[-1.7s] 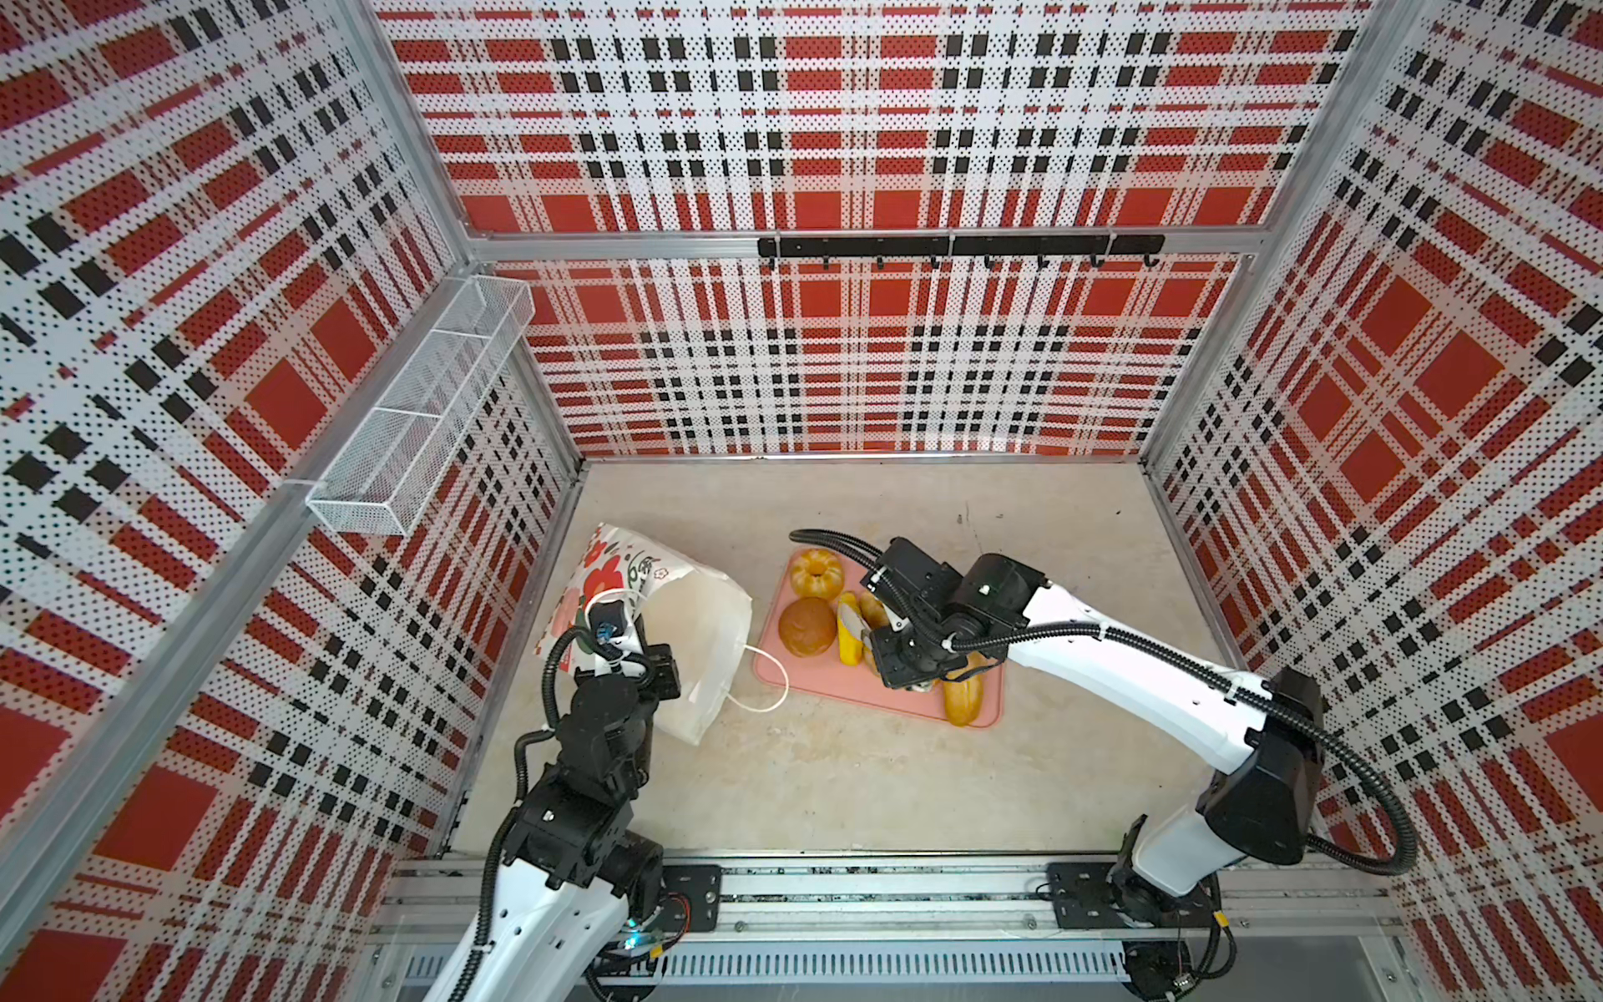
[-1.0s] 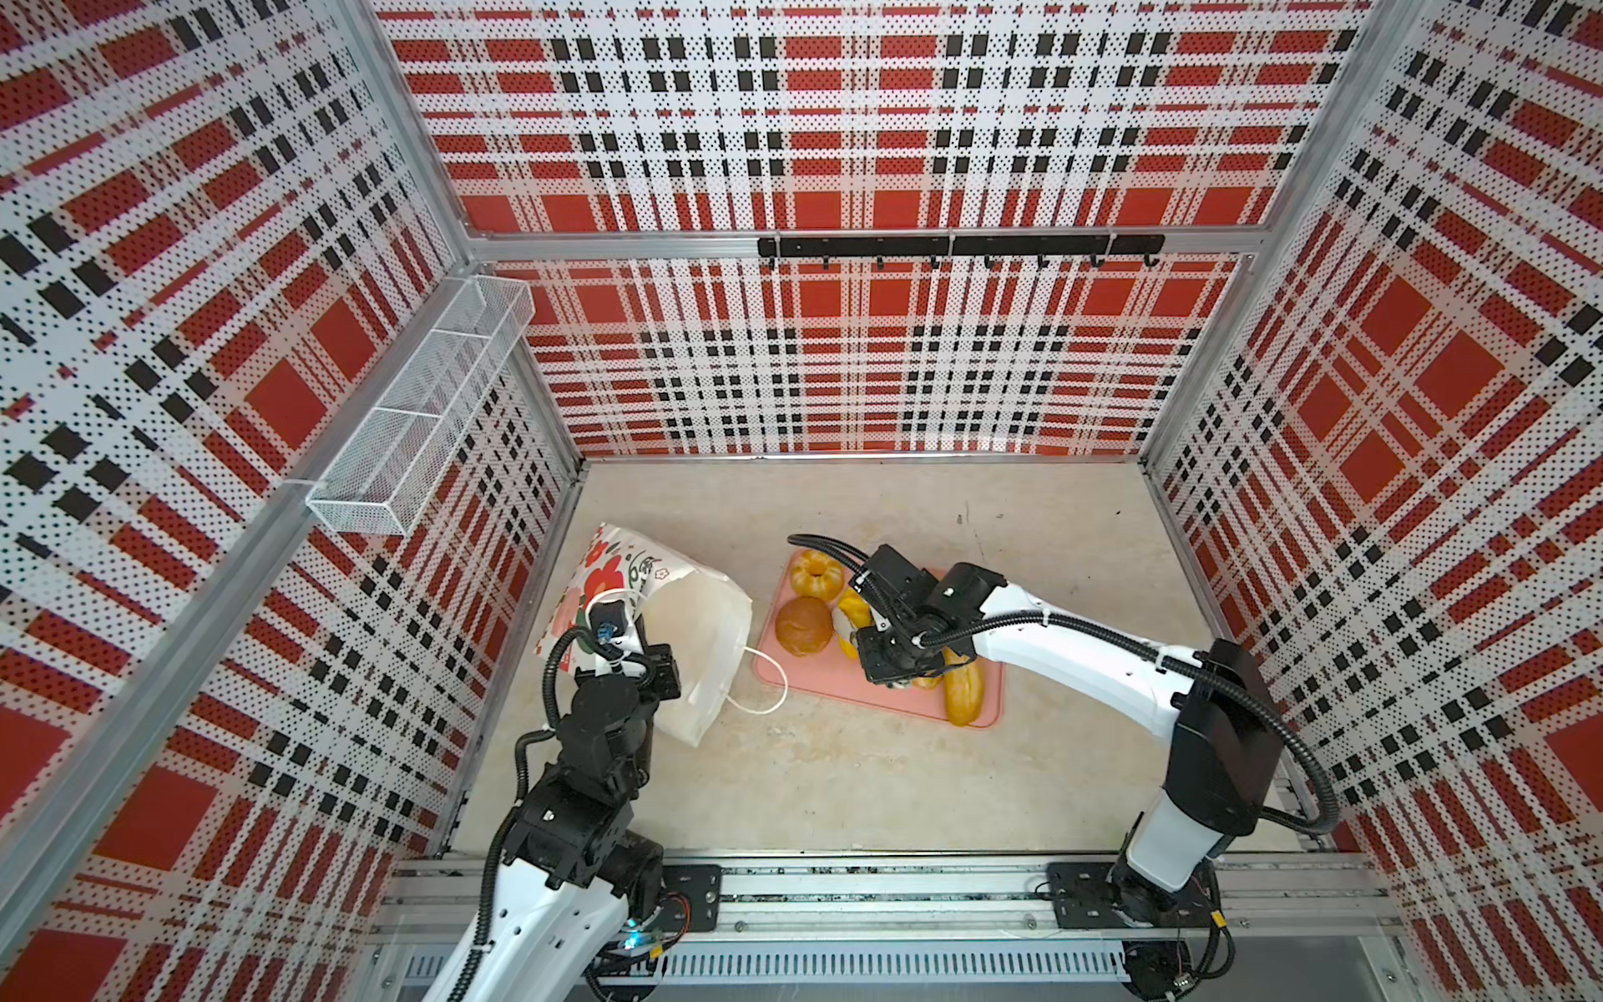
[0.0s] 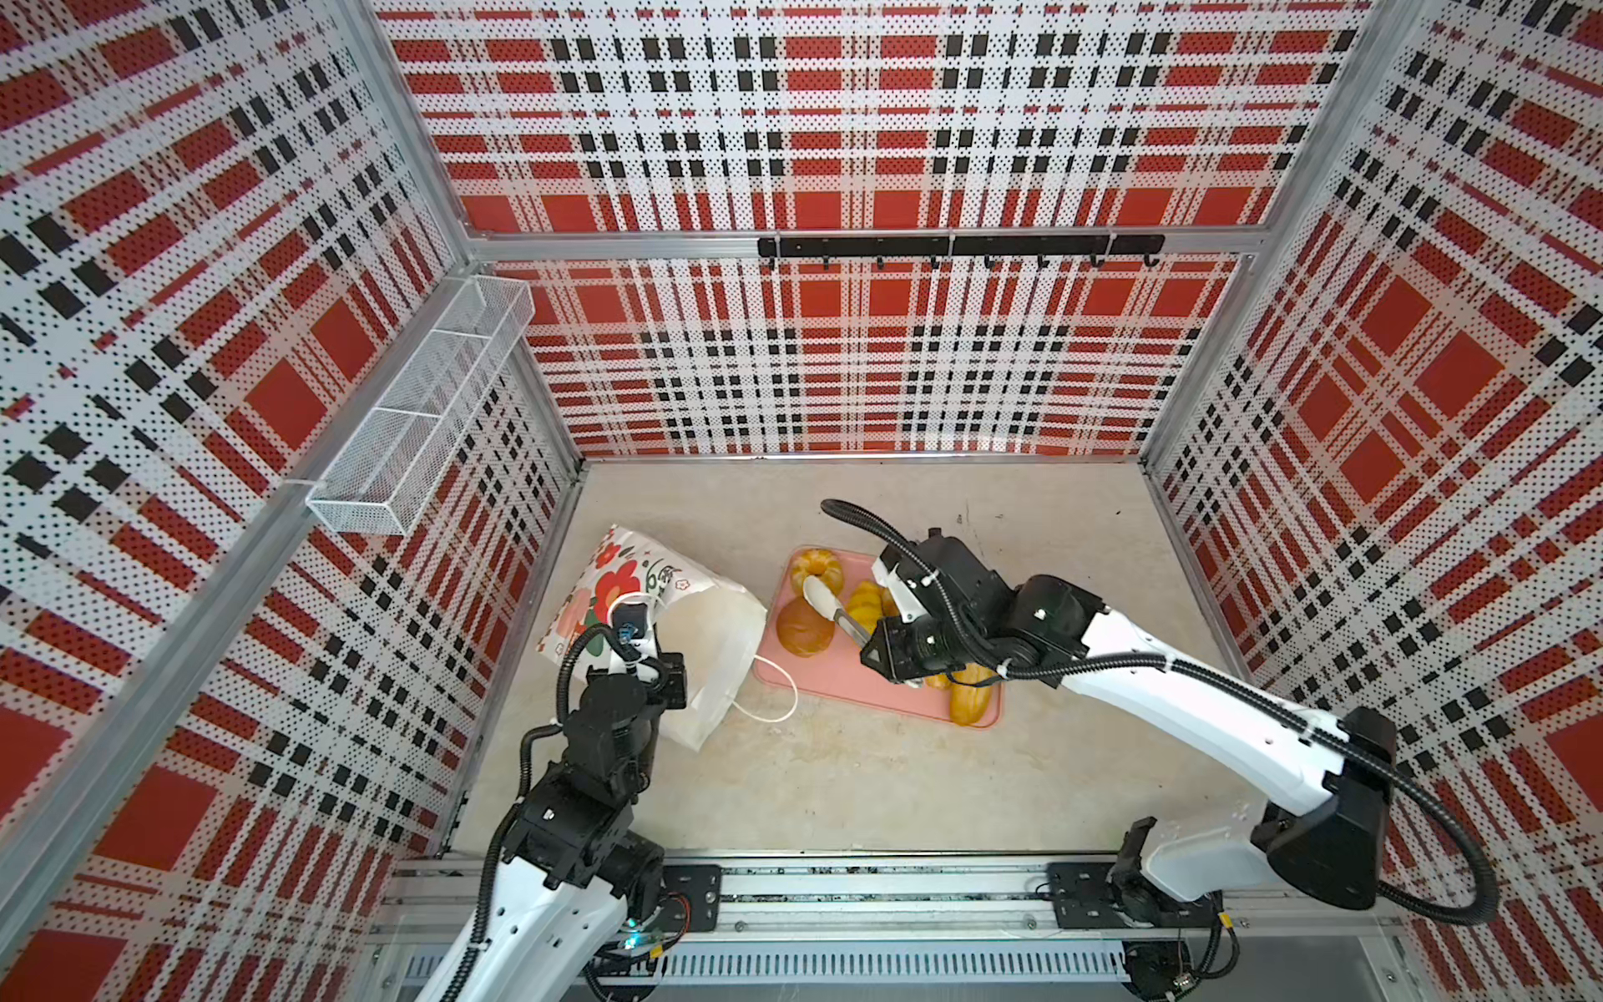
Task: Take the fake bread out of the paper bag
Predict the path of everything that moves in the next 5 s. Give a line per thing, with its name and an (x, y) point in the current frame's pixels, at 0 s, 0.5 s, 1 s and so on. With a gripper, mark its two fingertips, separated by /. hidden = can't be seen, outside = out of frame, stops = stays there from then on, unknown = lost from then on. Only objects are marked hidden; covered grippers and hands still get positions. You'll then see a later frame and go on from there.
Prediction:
yellow croissant: hidden hidden hidden hidden hidden hidden hidden hidden (756, 641) (787, 642) (838, 643)
white-tipped metal tongs: (847, 619) (793, 681) (752, 711) (735, 694) (725, 683) (715, 671) (716, 677) (746, 693) (787, 692) (823, 695) (856, 700)
robot's left gripper: (652, 626)/(652, 626) (673, 630)/(673, 630) (695, 631)/(695, 631) (699, 618)/(700, 618) (704, 622)/(705, 622) (711, 625)/(711, 625) (712, 629)/(713, 629) (708, 629)/(708, 629) (698, 619)/(698, 619) (675, 590)/(676, 590) (651, 602)/(651, 601)
robot's right gripper: (863, 661)/(874, 659) (863, 765)/(873, 760) (767, 759)/(777, 756) (735, 717)/(745, 721) (711, 704)/(725, 714) (684, 685)/(696, 698) (709, 700)/(716, 706) (755, 718)/(763, 722) (801, 734)/(809, 737) (854, 760)/(863, 763) (886, 735)/(892, 743)

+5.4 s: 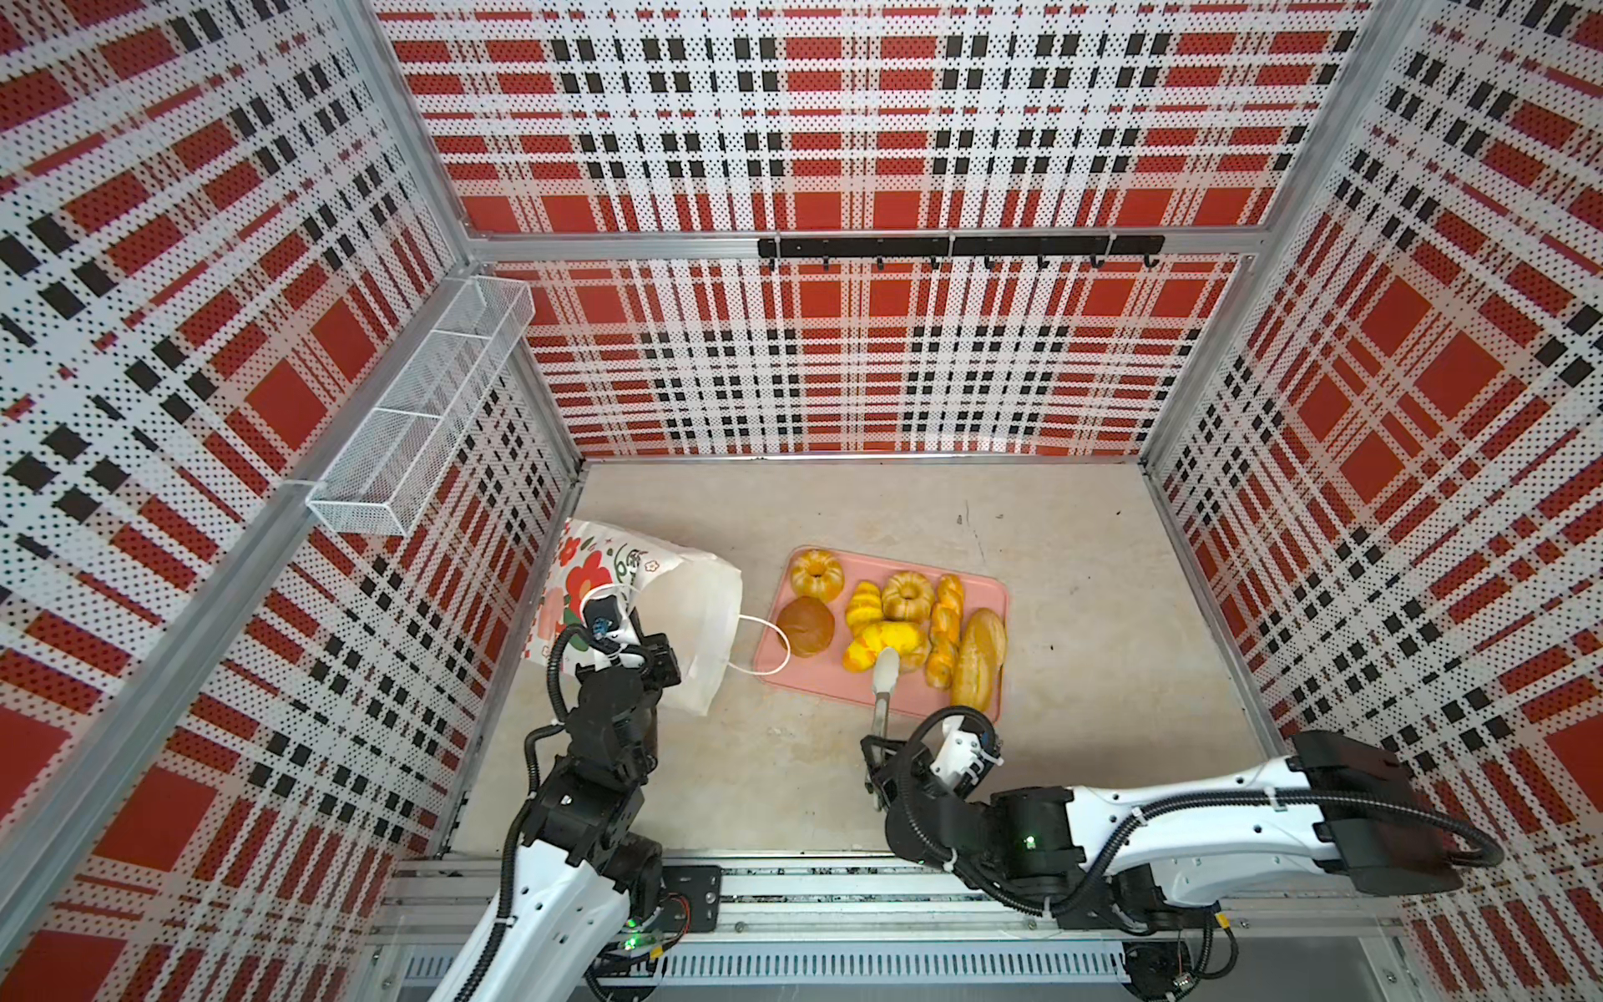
white floral paper bag: (644, 609) (646, 611) (646, 611) (646, 611) (650, 617) (675, 628) (708, 605) (694, 495) (731, 496) stops
yellow croissant: (879, 644) (843, 655) (827, 650) stops
white-tipped metal tongs: (882, 704) (844, 713) (827, 704) (856, 691) (890, 648) (942, 598) (1011, 612) (1016, 635) (1060, 656) (1071, 665) (1071, 666)
robot's left gripper: (631, 611)/(631, 611) (631, 615)/(631, 614) (631, 615)/(631, 615) (631, 616)/(631, 616) (629, 617)/(630, 617) (654, 622)/(655, 622) (660, 595)/(661, 595) (636, 451)/(636, 451) (691, 464)/(691, 464) (693, 455)/(694, 455) (670, 453)/(679, 443)
robot's right gripper: (866, 741)/(871, 751) (826, 751)/(831, 761) (806, 731)/(810, 748) (842, 734)/(848, 754) (897, 674)/(904, 682) (946, 656)/(959, 656) (1024, 670)/(1037, 669) (1017, 687)/(1030, 687) (1063, 711)/(1076, 714) stops

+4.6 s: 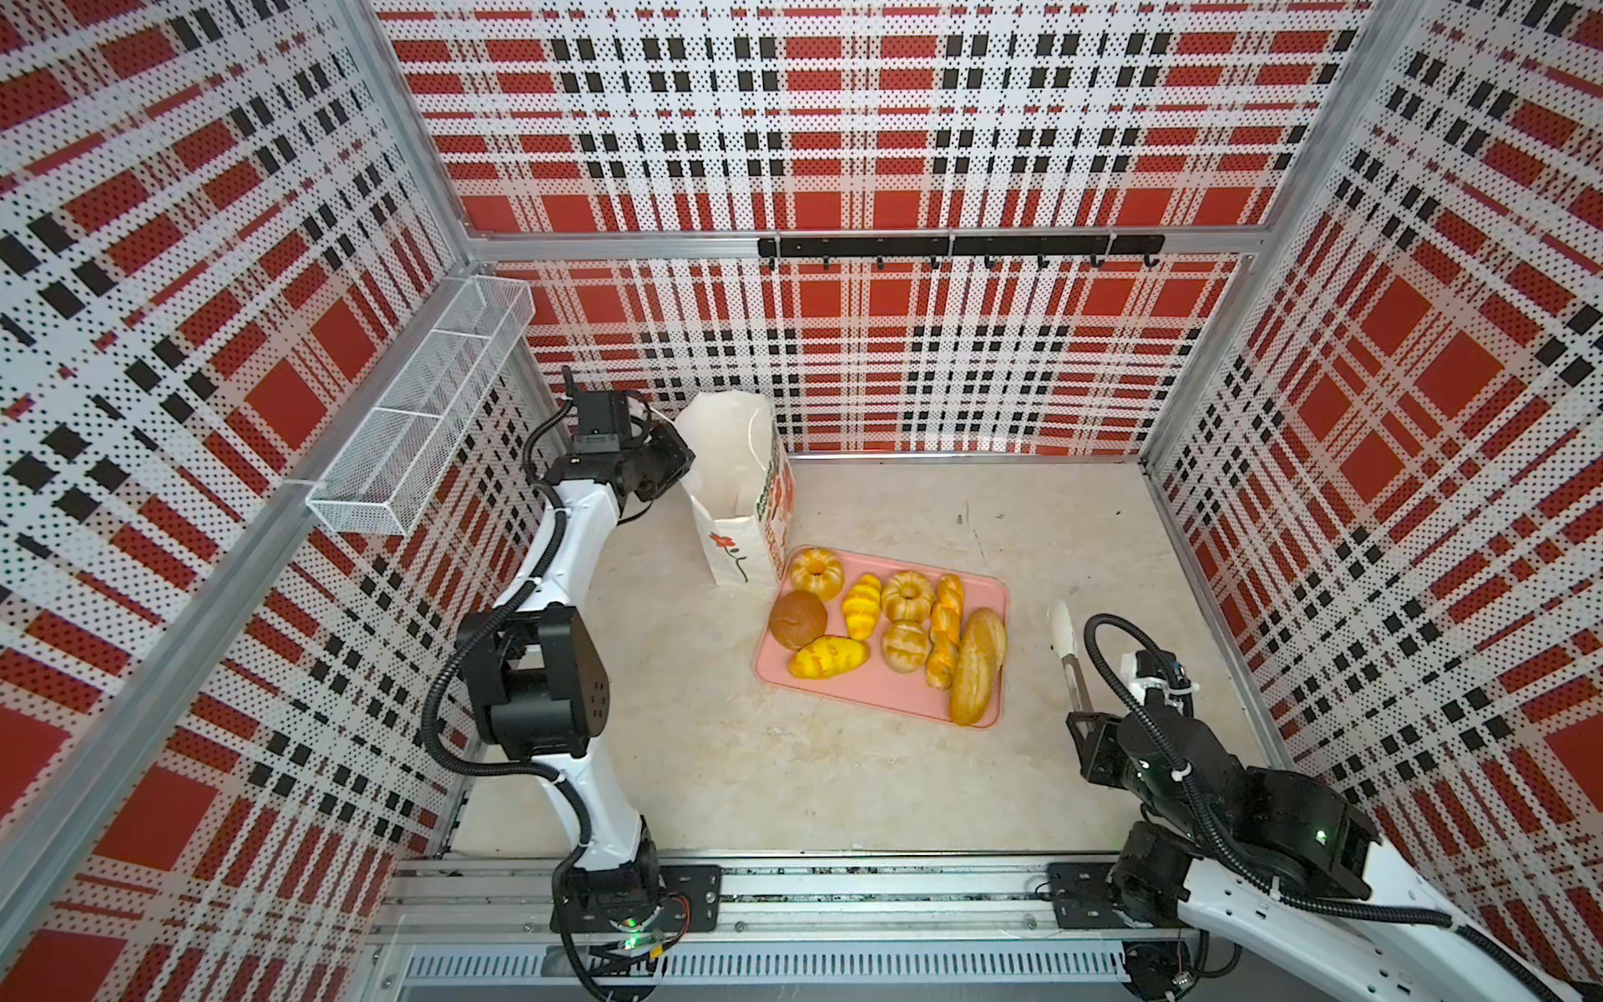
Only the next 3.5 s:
white-tipped metal tongs: (1072, 666) (1070, 666) (1070, 661) (1083, 599) (1047, 540) (1034, 541) stops
robot's left gripper: (689, 455)/(689, 454) (668, 456)/(682, 442) (653, 476)/(694, 440) (626, 483)/(677, 452) (602, 577)/(662, 553) (613, 593)/(678, 583) (609, 591)/(674, 577) (633, 593)/(695, 588)
robot's right gripper: (1071, 717)/(1084, 720) (1067, 719)/(1080, 721) (1070, 715)/(1083, 718) (1073, 645)/(1087, 648) (1042, 555)/(1054, 554) (1035, 553)/(1073, 550) (1054, 544)/(1117, 542) (1033, 600)/(1091, 596)

